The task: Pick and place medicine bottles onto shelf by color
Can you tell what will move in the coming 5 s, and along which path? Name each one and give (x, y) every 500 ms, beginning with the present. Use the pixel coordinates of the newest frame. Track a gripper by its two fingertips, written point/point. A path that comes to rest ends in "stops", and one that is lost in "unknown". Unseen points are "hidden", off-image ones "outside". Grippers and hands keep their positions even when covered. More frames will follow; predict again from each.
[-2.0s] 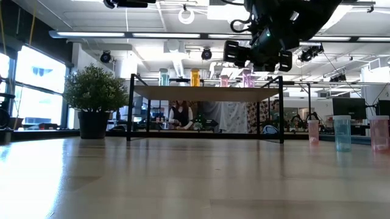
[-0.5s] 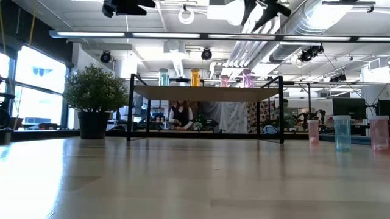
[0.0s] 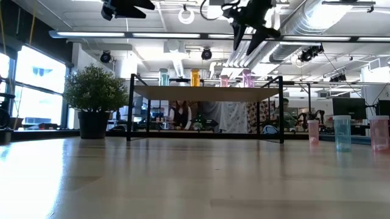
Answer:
robot's left gripper: (146, 15)/(154, 9) (146, 15)/(154, 9) (146, 15)/(154, 9) (146, 15)/(154, 8) (146, 15)/(154, 8) (146, 15)/(154, 9) (146, 15)/(154, 9) (146, 15)/(154, 9) (144, 20)/(152, 16) stops
robot's right gripper: (235, 52)/(247, 56) (238, 66)/(249, 69) (241, 69)/(252, 71) (240, 75)/(252, 76) (245, 76)/(256, 76) (250, 76)/(260, 76) (251, 75)/(262, 75) (250, 59)/(261, 60) (271, 29)/(282, 30) (298, 47)/(311, 48) (312, 75)/(327, 77)

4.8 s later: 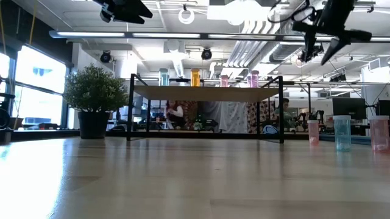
pink medicine bottle: (313, 132) (313, 132) (313, 132) (313, 132) (313, 132) (313, 132) (313, 132) (312, 132) (312, 127) (308, 113) (303, 94)
robot's right gripper: (306, 64)/(320, 66) (314, 88)/(332, 91) (309, 93)/(326, 97) (303, 110)/(321, 112) (303, 122)/(320, 124) (303, 126)/(320, 126) (305, 126)/(317, 126) (307, 126)/(317, 126) (306, 123)/(315, 123) (303, 105)/(313, 107) (300, 87)/(309, 91)

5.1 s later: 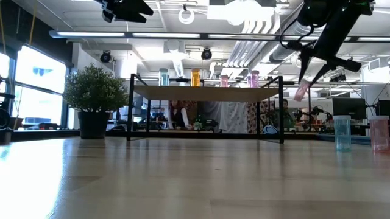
pink medicine bottle: (302, 91) (281, 66) (263, 37) (250, 12) (242, 23) (233, 44) (229, 62) (227, 74) (228, 77) stops
robot's right gripper: (299, 84)/(307, 88) (282, 61)/(287, 67) (265, 32)/(268, 39) outside/(257, 7) (242, 17)/(247, 23) (230, 36)/(235, 40) (226, 61)/(231, 64) (225, 68)/(229, 70) (225, 72)/(229, 74) stops

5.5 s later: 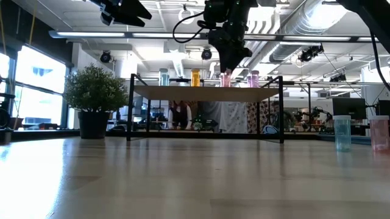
robot's left gripper: (145, 24)/(151, 19) (145, 24)/(151, 19) (145, 24)/(151, 19) (147, 25)/(151, 19) (148, 24)/(148, 15) (149, 23)/(148, 12) (147, 28)/(150, 12) (146, 22)/(148, 2) (144, 19)/outside stops
robot's right gripper: (223, 73)/(228, 75) (221, 72)/(228, 75) (225, 49)/(232, 53) (247, 30)/(256, 33) (278, 30)/(293, 36) (329, 25)/(349, 32) outside outside outside outside outside

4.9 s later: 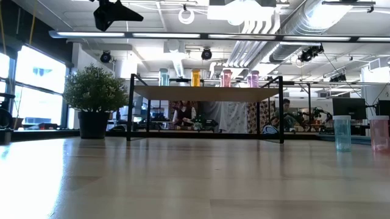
orange medicine bottle: hidden hidden hidden hidden hidden hidden hidden hidden hidden (257, 45) (224, 41)
robot's left gripper: (144, 19)/outside (144, 19)/outside (144, 20)/outside (143, 20)/outside (143, 20)/outside (143, 20)/outside (143, 20)/outside (144, 20)/outside (144, 23)/(149, 4) (146, 28)/(150, 13) (143, 39)/(147, 27)
robot's right gripper: outside outside outside outside outside outside outside outside outside (281, 33)/(278, 47) (219, 31)/(222, 38)

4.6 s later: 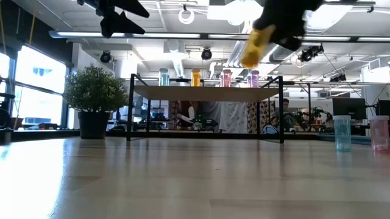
orange medicine bottle: (257, 45) (216, 40) (207, 37) (203, 46) (195, 71) (196, 74) (196, 76) (197, 75) (193, 60) (195, 67) (197, 73)
robot's left gripper: (145, 32)/(149, 18) (142, 41)/(146, 30) (141, 44)/(146, 33) (140, 45)/(146, 35) stops
robot's right gripper: (260, 31)/(259, 43) (216, 31)/(218, 38) (207, 29)/(208, 33) (203, 39)/(204, 43) (195, 66)/(195, 68) (196, 68)/(196, 70) (197, 70)/(198, 71) (200, 71)/(201, 73) (193, 55)/(194, 56) (196, 63)/(196, 65) (197, 67)/(196, 69)

